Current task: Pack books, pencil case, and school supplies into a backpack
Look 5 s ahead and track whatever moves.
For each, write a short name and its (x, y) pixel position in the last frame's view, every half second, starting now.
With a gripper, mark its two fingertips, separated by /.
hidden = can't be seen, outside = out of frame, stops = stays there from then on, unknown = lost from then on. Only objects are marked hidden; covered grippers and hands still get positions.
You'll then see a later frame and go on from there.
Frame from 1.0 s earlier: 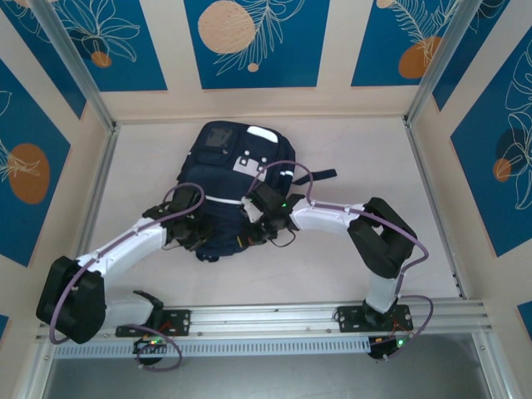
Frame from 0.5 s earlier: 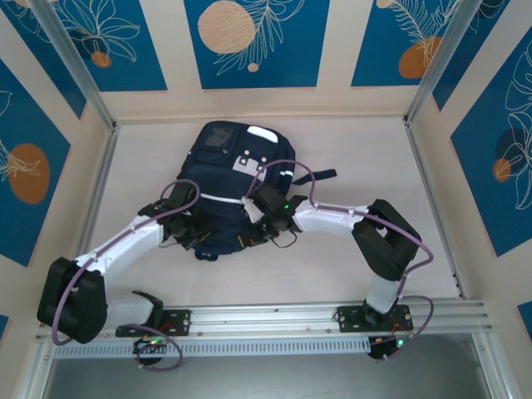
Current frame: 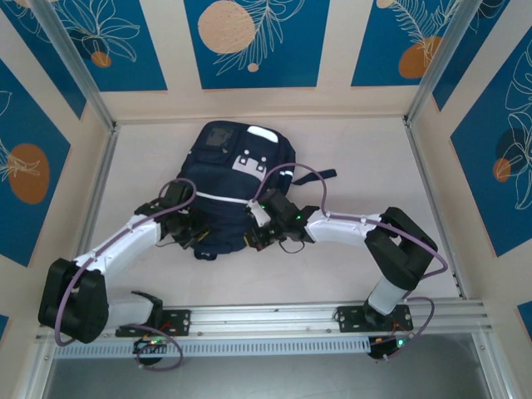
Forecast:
navy blue backpack: (234, 185) (232, 185) (231, 184) (230, 184) (230, 184) (229, 184) (229, 184) (236, 188) (245, 193) (253, 197) (258, 200)
robot's left gripper: (205, 232)/(206, 232) (192, 229)/(196, 225) (206, 233)/(221, 222) (209, 243)/(223, 227) (217, 235)/(217, 235) (213, 234)/(213, 234) (210, 235)/(210, 235) (211, 234)/(211, 234) (231, 241)/(231, 241) (271, 245)/(275, 244) (274, 247)/(300, 252)
robot's right gripper: (251, 231)/(251, 231) (260, 225)/(260, 225) (253, 226)/(253, 226) (250, 230)/(250, 230) (252, 232)/(252, 232) (254, 231)/(254, 231) (267, 223)/(267, 223) (282, 213)/(282, 213) (289, 216)/(313, 220) (312, 202)/(340, 210) (317, 200)/(346, 207)

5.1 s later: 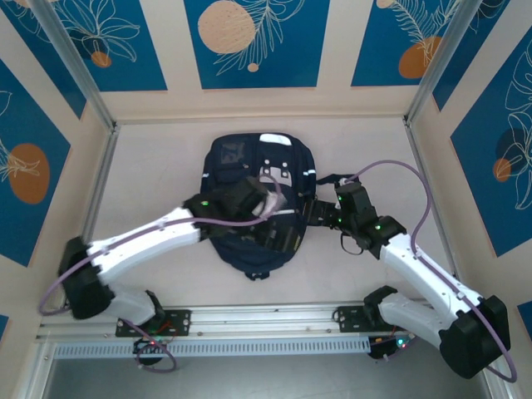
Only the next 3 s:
robot's left gripper: (269, 234)/(294, 242) (195, 206)/(224, 201) (163, 174)/(194, 179) (161, 197)/(190, 199) (163, 189)/(191, 192) stops
robot's right gripper: (317, 201)/(345, 207) (308, 196)/(336, 200) (313, 184)/(343, 174) (355, 196)/(384, 201) (344, 178)/(370, 179) stops

